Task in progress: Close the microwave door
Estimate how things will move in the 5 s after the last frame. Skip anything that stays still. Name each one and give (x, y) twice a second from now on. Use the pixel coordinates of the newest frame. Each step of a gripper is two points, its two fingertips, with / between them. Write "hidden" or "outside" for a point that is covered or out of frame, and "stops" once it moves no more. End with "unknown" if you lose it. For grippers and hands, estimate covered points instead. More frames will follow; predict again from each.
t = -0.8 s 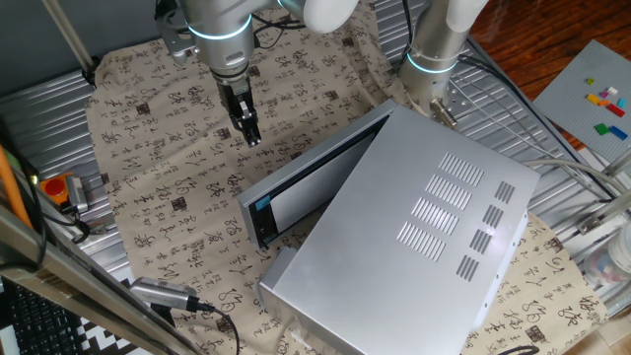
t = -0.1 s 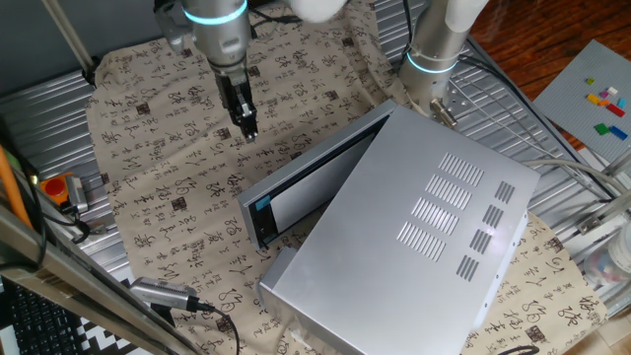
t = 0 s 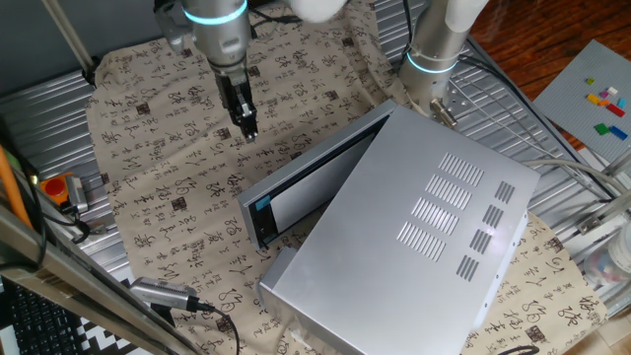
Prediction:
gripper: (250, 139)/(239, 121) (246, 135)/(243, 130) (245, 131)/(245, 131) (245, 131)/(245, 131) (243, 131)/(243, 131) (241, 132)/(241, 132) (238, 133)/(238, 133) (238, 133)/(238, 133) (238, 133)/(238, 133) (239, 136)/(239, 136) (244, 152)/(244, 152)

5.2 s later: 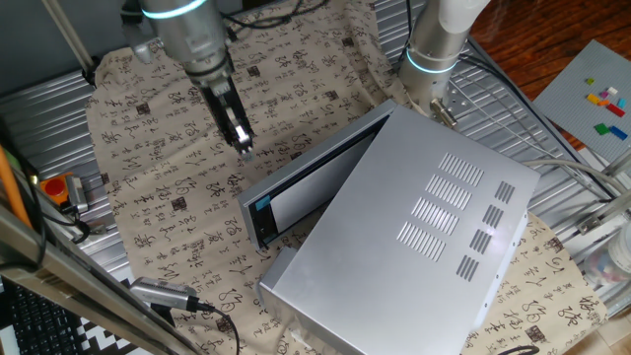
silver microwave door: (314, 179) (316, 181) (317, 183) (320, 185) (322, 187) (322, 187) (324, 188) (331, 194) (334, 197) stops
gripper: (249, 159)/(249, 159) (264, 176)/(264, 176) (273, 183)/(273, 183) (279, 186)/(279, 186) (279, 187)/(279, 187) (279, 187)/(279, 187) (282, 191)/(282, 191) (293, 204)/(293, 204) (301, 212)/(301, 212) stops

